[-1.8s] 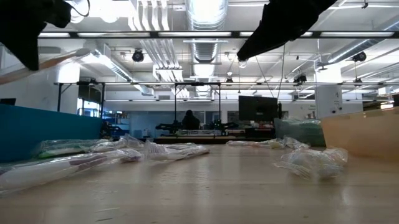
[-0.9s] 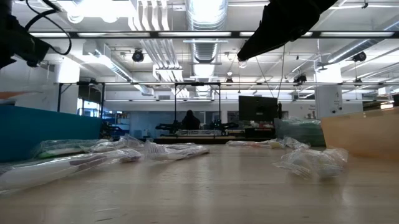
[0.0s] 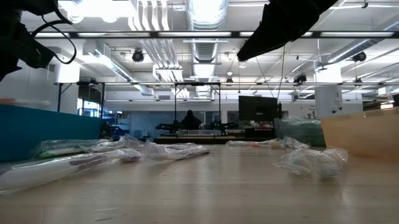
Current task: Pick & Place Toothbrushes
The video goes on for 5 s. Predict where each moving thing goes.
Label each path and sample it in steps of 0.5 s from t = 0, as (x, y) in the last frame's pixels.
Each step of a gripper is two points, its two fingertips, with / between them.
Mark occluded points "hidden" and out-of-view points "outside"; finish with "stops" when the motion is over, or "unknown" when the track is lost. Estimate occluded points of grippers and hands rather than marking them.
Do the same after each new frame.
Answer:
wrapped orange and white toothbrush: (303, 162) (303, 162) (303, 162) (303, 162) (303, 162) (303, 162) (303, 162) (301, 158) (290, 149) (276, 138) (262, 106)
wrapped orange and white toothbrush: (327, 162) (327, 162) (327, 162) (327, 162) (327, 162) (327, 162) (327, 162) (328, 163) (332, 163) (336, 161) (339, 161)
robot's left gripper: outside outside outside (64, 77)/(68, 68) (135, 28)/(136, 17) (171, 22)/(172, 15) (178, 48)/(180, 45) (180, 43)/(182, 40) stops
robot's right gripper: (239, 58)/(240, 60) (239, 58)/(240, 60) (239, 58)/(240, 60) (241, 57)/(240, 61) (275, 47)/(254, 60) (296, 50)/(271, 62) (305, 82)/(280, 87) (311, 150)/(286, 143) (306, 165)/(290, 159) (291, 159)/(288, 158) (252, 106)/(251, 105)

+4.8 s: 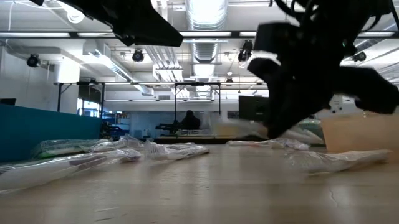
wrapped orange and white toothbrush: (267, 131) (254, 67) (243, 14) (241, 8) (240, 4) (241, 4) (240, 6) (185, 26) (131, 46) (83, 75) (42, 102)
robot's left gripper: (180, 43)/(182, 40) (180, 45)/(181, 41) (188, 42)/(188, 38) (224, 16)/(225, 14) outside outside outside (195, 34)/(196, 32) (126, 58)/(127, 57) (64, 83)/(66, 83) (12, 107)/(13, 107)
robot's right gripper: (267, 137)/(266, 135) (239, 46)/(237, 46) outside outside outside outside outside (263, 4)/(256, 16) (262, 38)/(261, 43) (263, 41)/(263, 46) (266, 47)/(265, 52)

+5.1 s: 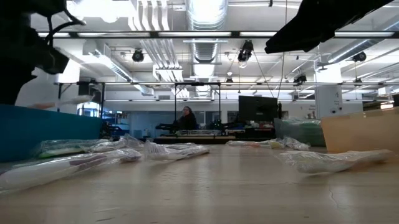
wrapped purple and white toothbrush: (176, 152) (176, 152) (176, 152) (176, 152) (176, 152) (174, 152) (168, 152) (175, 152) (181, 151) (201, 142) (249, 85)
wrapped purple and white toothbrush: (65, 167) (65, 167) (65, 167) (65, 167) (65, 167) (65, 167) (65, 167) (60, 168) (55, 168) stops
robot's left gripper: (1, 114)/(2, 114) outside outside (27, 94)/(33, 91) (81, 81)/(85, 76) (140, 37)/(144, 31) (144, 32)/(148, 25) stops
robot's right gripper: (266, 47)/(265, 52) (266, 47)/(265, 52) (264, 45)/(263, 50) (249, 65)/(249, 67) (219, 74)/(217, 73) (208, 124)/(200, 117) (205, 151)/(195, 145) (206, 153)/(196, 148) (216, 159)/(212, 158) (235, 152)/(233, 151) (263, 90)/(263, 91)

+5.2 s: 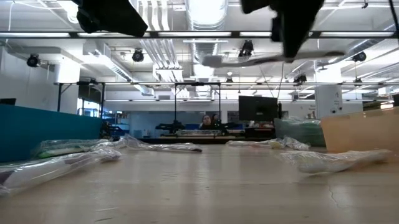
wrapped purple and white toothbrush: (273, 59) (352, 54) (390, 93) hidden hidden hidden hidden hidden hidden hidden hidden
robot's right gripper: (288, 61)/(287, 62) (372, 51)/(373, 52) outside outside outside outside (332, 16)/(321, 25) (326, 41)/(312, 46) (355, 122)/(326, 117) (378, 166)/(348, 159) (377, 170)/(367, 168)

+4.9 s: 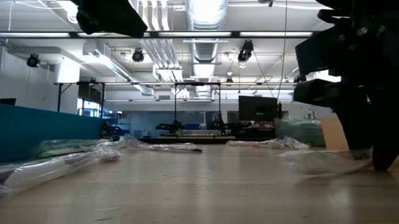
wrapped orange and white toothbrush: (344, 162) (335, 149) (319, 98) (282, 41) (255, 22) (244, 12) (249, 6) (249, 5) (249, 6) (236, 12) (166, 17)
robot's left gripper: (143, 35)/(147, 29) (143, 35)/(147, 29) (144, 35)/(146, 30) (155, 28)/(156, 22) (163, 24)/(159, 21) outside outside outside outside outside outside
robot's right gripper: (378, 170)/(362, 167) (385, 166)/(383, 166) (346, 114)/(345, 115) (277, 38)/(276, 38) outside outside outside outside outside outside/(243, 3) (253, 46)/(255, 48)

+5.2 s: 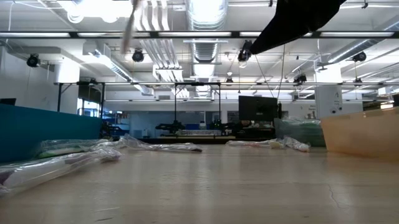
wrapped orange and white toothbrush: (133, 16) (81, 40) (42, 80) (31, 106) (28, 113) hidden hidden hidden hidden hidden hidden
robot's left gripper: outside (102, 29)/(103, 29) (64, 77)/(65, 77) (39, 107)/(41, 107) (29, 112)/(32, 114) (25, 111)/(30, 114) (44, 97)/(50, 98) (101, 106)/(106, 104) (81, 122)/(80, 122) (68, 128)/(68, 128) (50, 126)/(50, 126)
robot's right gripper: (251, 52)/(254, 53) (254, 60)/(256, 59) (254, 60)/(257, 60) (255, 63)/(258, 62) (256, 64)/(258, 63) (256, 64)/(258, 63) (256, 63)/(258, 63) (256, 64)/(258, 64) (258, 69)/(260, 67) (260, 75)/(262, 72) (260, 77)/(262, 74)

